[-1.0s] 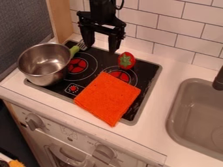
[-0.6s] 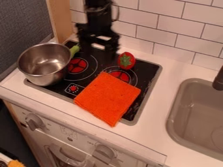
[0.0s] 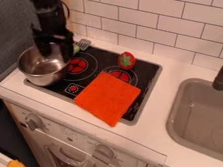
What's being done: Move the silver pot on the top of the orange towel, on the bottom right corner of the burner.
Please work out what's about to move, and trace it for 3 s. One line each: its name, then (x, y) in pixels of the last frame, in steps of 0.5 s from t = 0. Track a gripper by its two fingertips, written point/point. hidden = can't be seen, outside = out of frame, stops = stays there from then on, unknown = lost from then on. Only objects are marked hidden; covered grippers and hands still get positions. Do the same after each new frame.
silver pot: (44, 64) (44, 64) (44, 63) (45, 62) (63, 70) (85, 80) (98, 86)
black robot gripper: (46, 56)/(67, 62) (51, 64)/(70, 70) (58, 67)/(69, 71) (61, 68)/(66, 71) (80, 80)/(84, 81) (103, 93)/(107, 95) (116, 101)/(121, 103)

